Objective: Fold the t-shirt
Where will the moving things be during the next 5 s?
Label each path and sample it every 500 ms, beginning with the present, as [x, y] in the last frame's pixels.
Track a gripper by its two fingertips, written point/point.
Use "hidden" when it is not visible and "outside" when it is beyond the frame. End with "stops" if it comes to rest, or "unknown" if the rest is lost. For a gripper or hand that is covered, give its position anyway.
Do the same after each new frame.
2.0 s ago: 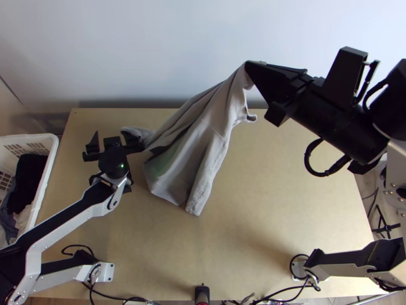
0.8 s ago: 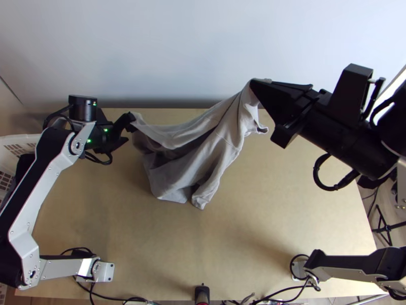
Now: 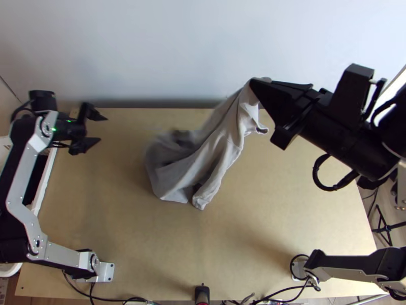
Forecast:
light grey t-shirt: [206, 150] [209, 152] [208, 152] [207, 151] [207, 149] [208, 148] [210, 146] [212, 145] [219, 142] [222, 137] [224, 115]
robot's left gripper: [100, 141]/[107, 119] [103, 141]/[119, 127] [120, 178]/[140, 189] [137, 213]/[151, 235] [176, 221]/[189, 240] [185, 205]/[202, 220] [187, 200]/[204, 214] [197, 206]/[198, 207] [181, 185]/[181, 185] [132, 151]/[132, 151] [50, 99]/[50, 99]
robot's right gripper: [250, 76]/[250, 76] [249, 77]/[249, 77] [249, 75]/[249, 75] [244, 73]/[244, 73] [244, 68]/[244, 68] [249, 66]/[249, 66] [254, 62]/[254, 62] [259, 59]/[259, 59] [266, 58]/[266, 58] [293, 46]/[293, 46] [401, 8]/[401, 8]

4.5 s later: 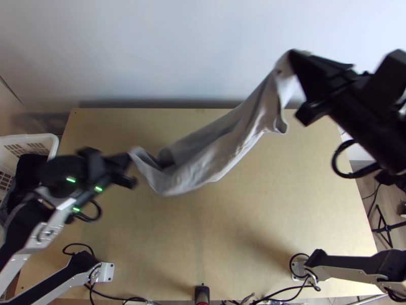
light grey t-shirt: [222, 137] [224, 115] [225, 94] [213, 178] [205, 231] [210, 172] [201, 162] [201, 160] [200, 155] [200, 166] [200, 177]
robot's left gripper: [132, 151]/[132, 151] [50, 99]/[50, 99] outside outside outside [14, 118]/[14, 118] [89, 111]/[89, 111] [112, 102]/[112, 102] [115, 100]/[115, 100] [115, 120]/[115, 120] [116, 143]/[117, 143]
robot's right gripper: [293, 46]/[293, 46] [401, 8]/[401, 8] outside outside outside [396, 76]/[396, 76] [307, 79]/[307, 79] [281, 70]/[281, 70] [279, 70]/[279, 70] [274, 97]/[274, 97] [266, 123]/[269, 123]

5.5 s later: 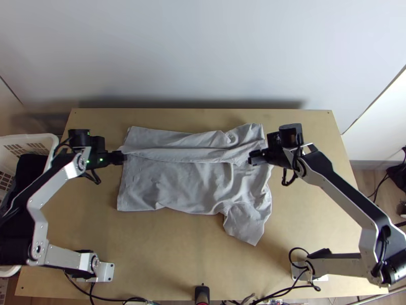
light grey t-shirt: [200, 177] [200, 177] [200, 177] [200, 177] [200, 177] [200, 177] [200, 174] [200, 167] [199, 161] [199, 156] [200, 153]
robot's left gripper: [115, 158]/[125, 158] [106, 183]/[121, 183] [109, 206]/[126, 206] [112, 211]/[130, 209] [112, 208]/[130, 206] [114, 207]/[131, 204] [126, 208]/[137, 207] [127, 194]/[127, 194] [117, 172]/[117, 172] [121, 160]/[121, 160] [123, 148]/[123, 148]
robot's right gripper: [248, 153]/[262, 150] [251, 184]/[271, 178] [255, 203]/[275, 197] [255, 221]/[275, 214] [254, 235]/[272, 227] [248, 238]/[266, 229] [249, 234]/[259, 229] [251, 216]/[251, 216] [248, 175]/[248, 175] [255, 147]/[255, 147] [255, 129]/[255, 129]

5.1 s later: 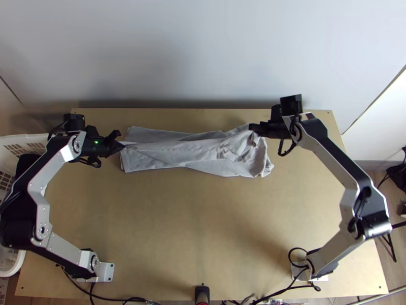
light grey t-shirt: [200, 152] [200, 151] [200, 151] [200, 151] [200, 151] [200, 151] [200, 151] [198, 152] [195, 153] [181, 158] [179, 159]
robot's left gripper: [124, 148]/[124, 148] [127, 149]/[127, 149] [125, 152]/[127, 150] [116, 155]/[130, 143] [111, 159]/[125, 148] [115, 159]/[128, 149] [119, 156]/[132, 146] [131, 153]/[132, 152] [123, 156]/[123, 156] [103, 171]/[104, 171] [108, 157]/[109, 157]
robot's right gripper: [255, 129]/[256, 129] [258, 133]/[258, 133] [254, 146]/[257, 146] [248, 143]/[267, 146] [257, 131]/[279, 134] [262, 126]/[285, 130] [267, 129]/[290, 134] [270, 133]/[293, 138] [272, 132]/[295, 137] [270, 134]/[293, 139] [267, 137]/[290, 141]

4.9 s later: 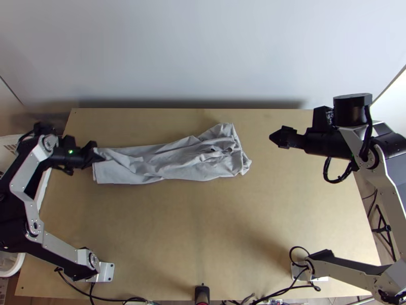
light grey t-shirt: [178, 159] [185, 158] [193, 157] [200, 156] [203, 156] [208, 155] stops
robot's left gripper: [104, 161]/[105, 161] [130, 152]/[130, 151] [159, 151]/[159, 151] [183, 151]/[183, 151] [204, 151]/[205, 150] [224, 147]/[225, 147] [228, 152]/[242, 149] [225, 123]/[242, 115] [190, 104]/[208, 97] [138, 122]/[158, 119] [106, 152]/[126, 147]
robot's right gripper: [267, 136]/[290, 140] [269, 141]/[291, 146] [275, 149]/[297, 154] [280, 156]/[302, 162] [283, 161]/[304, 166] [284, 163]/[305, 169] [284, 165]/[305, 171] [281, 174]/[301, 181] [274, 163]/[287, 167] [242, 151]/[256, 152] [210, 145]/[221, 144]

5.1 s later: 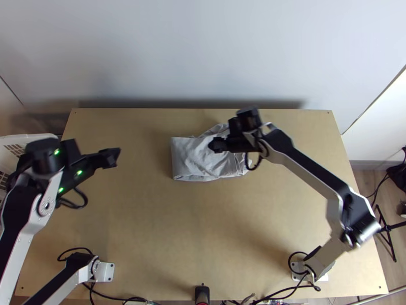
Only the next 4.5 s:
light grey t-shirt: [209, 155] [209, 155] [209, 155] [215, 152] [236, 145] [249, 142] [249, 142] [254, 142] [261, 142] [268, 142]
robot's left gripper: [100, 156]/[120, 151] [89, 174]/[109, 168] [88, 176]/[107, 170] [77, 173]/[98, 167] [78, 174]/[99, 168] [80, 175]/[100, 169] [83, 177]/[103, 171] [82, 179]/[102, 172] [76, 180]/[95, 172] [74, 181]/[93, 172]
robot's right gripper: [205, 145]/[216, 145] [198, 154]/[198, 154] [194, 160]/[194, 160] [200, 158]/[200, 158] [236, 148]/[236, 148] [279, 135]/[279, 135] [261, 131]/[261, 131] [243, 144]/[243, 144] [250, 149]/[250, 149] [286, 151]/[286, 151]

